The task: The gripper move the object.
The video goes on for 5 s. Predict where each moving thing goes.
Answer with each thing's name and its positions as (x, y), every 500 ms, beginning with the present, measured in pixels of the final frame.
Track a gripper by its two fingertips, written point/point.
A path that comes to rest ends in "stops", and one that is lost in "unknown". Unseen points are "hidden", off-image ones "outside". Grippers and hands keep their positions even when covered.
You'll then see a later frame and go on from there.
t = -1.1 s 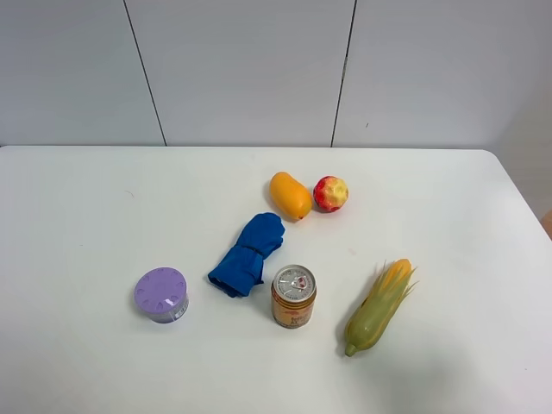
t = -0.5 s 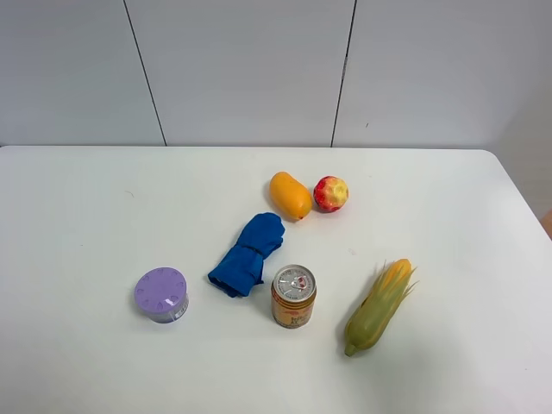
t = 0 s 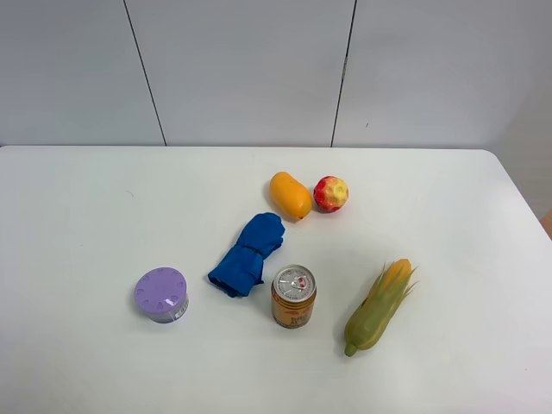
multicolored dimpled ball: (330, 193) (330, 193) (330, 193) (330, 193) (326, 185) (312, 158) (299, 131) (276, 126) (230, 180) (206, 216) (207, 220)
black robot gripper: outside (432, 113)/(492, 118) (362, 135)/(422, 140) (336, 171)/(389, 173) (316, 169)/(365, 168) (301, 151)/(345, 148) (285, 133)/(325, 127) (263, 136)/(292, 127) (223, 192)/(225, 180) (203, 230)/(189, 215) (203, 237)/(188, 218)

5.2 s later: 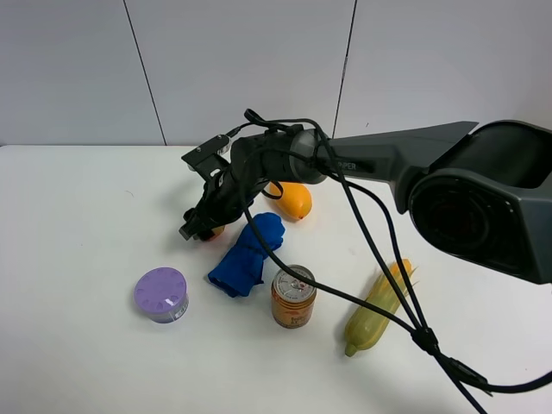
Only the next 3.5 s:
multicolored dimpled ball: (207, 223) (194, 208) (187, 200) (189, 202) (194, 206) (200, 210) stops
black robot gripper: (204, 240)/(187, 219) (204, 134)/(181, 118) (205, 64)/(178, 53) outside outside outside outside outside

